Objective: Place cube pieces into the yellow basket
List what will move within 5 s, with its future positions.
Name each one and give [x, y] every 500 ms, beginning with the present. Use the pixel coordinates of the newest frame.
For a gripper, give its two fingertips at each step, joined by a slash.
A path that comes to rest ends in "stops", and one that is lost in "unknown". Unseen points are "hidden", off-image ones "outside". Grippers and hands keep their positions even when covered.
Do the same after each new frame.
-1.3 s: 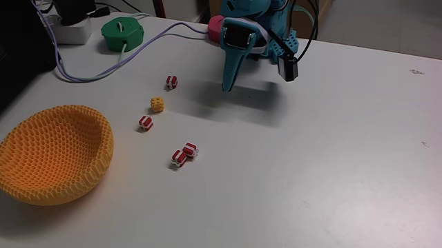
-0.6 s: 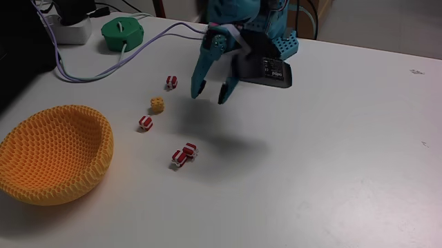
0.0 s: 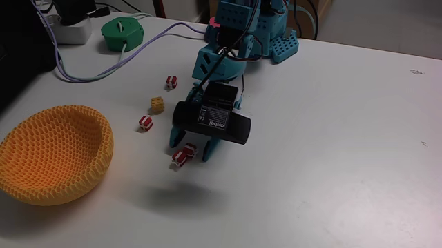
red and white cube: [190, 150] [152, 145] [114, 140] [81, 139] [71, 153] [64, 162] stops
red and white cube: [179, 158] [170, 167] [161, 175] [153, 182] [153, 182] [153, 182] [156, 183] [123, 157] [68, 125] [66, 148] [64, 172]
teal gripper: [171, 147]/[204, 161] [124, 136]/[156, 154] [77, 126]/[108, 146] [51, 121]/[85, 144] [115, 141]/[160, 164] [147, 159]/[194, 181] [143, 176]/[173, 192] [113, 159]/[130, 168] [70, 113]/[91, 126] [105, 105]/[131, 119] [140, 96]/[171, 112]

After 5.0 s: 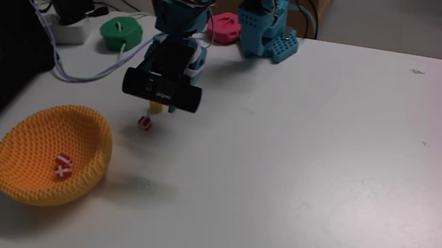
red and white cube: [146, 123] [146, 130] [146, 137] [146, 142] [146, 142] [145, 138] [129, 138] [93, 151] [72, 159] stops
teal gripper: [140, 96]/[171, 112] [142, 105]/[166, 119] [144, 114]/[162, 126] [145, 122]/[160, 133] [137, 127]/[163, 142] [132, 133]/[154, 147] [122, 121]/[141, 133] [92, 85]/[131, 111] [114, 73]/[157, 100] [142, 91]/[171, 104] [149, 105]/[165, 110]

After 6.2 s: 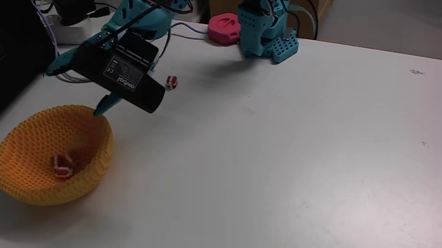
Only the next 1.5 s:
yellow cube: [78, 141] [46, 164] stops
teal gripper: [46, 74]/[95, 115] [85, 55]/[131, 88] [138, 48]/[174, 68] [153, 68]/[178, 81]

